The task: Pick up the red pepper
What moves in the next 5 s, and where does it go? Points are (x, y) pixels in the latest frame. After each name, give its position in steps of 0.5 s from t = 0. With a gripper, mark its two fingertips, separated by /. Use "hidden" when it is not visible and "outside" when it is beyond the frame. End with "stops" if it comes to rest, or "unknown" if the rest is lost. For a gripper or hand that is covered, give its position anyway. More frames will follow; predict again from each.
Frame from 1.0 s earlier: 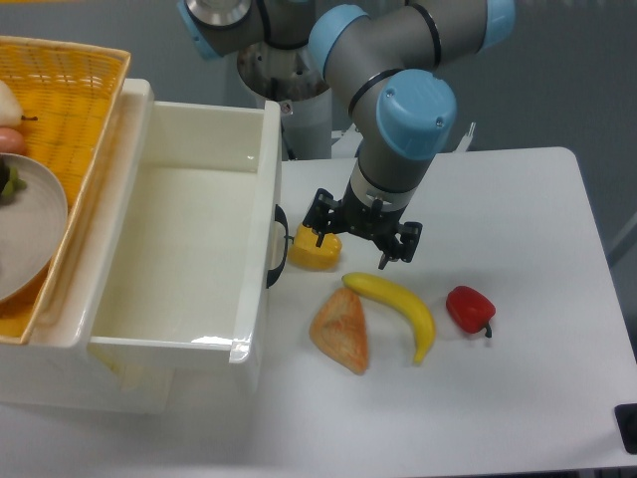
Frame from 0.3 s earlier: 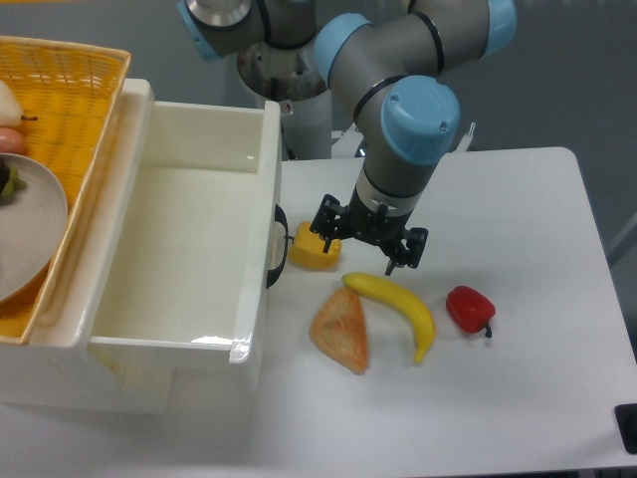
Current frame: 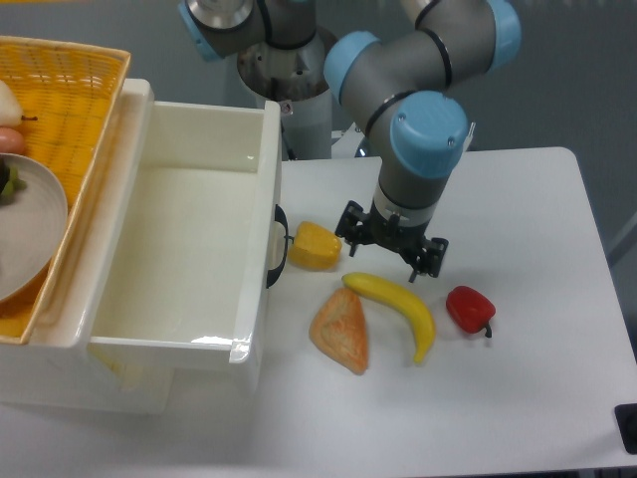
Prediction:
gripper: (409, 275)/(354, 253) (430, 299)/(384, 265) (460, 304)/(412, 274) (477, 299)/(421, 291) (505, 283)/(451, 294) (501, 288)/(453, 304) (495, 299)/(448, 315) (497, 304)/(450, 320) (498, 305)/(451, 321) (497, 308)/(450, 323) (491, 311)/(452, 323)

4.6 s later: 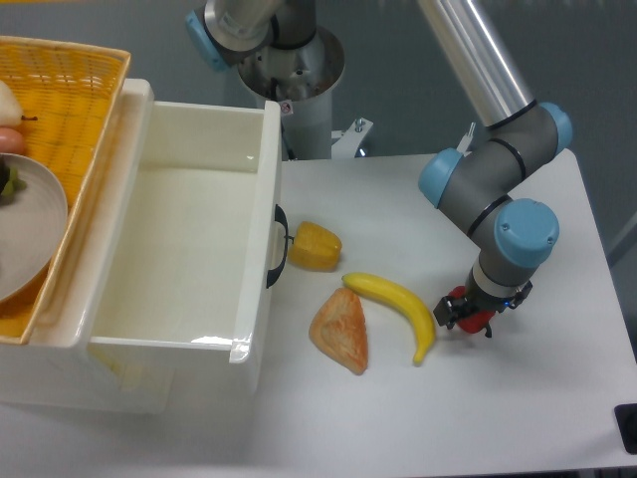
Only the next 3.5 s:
red pepper: (470, 309) (473, 308) (476, 308) (472, 309) (459, 311) (434, 291) (407, 260) (391, 242)
gripper: (496, 308)/(450, 323) (491, 311)/(454, 323) (495, 309)/(462, 318) (492, 312)/(460, 320) (477, 316)/(441, 314) (453, 304)/(418, 290) (420, 277)/(392, 254) (398, 254)/(379, 225)

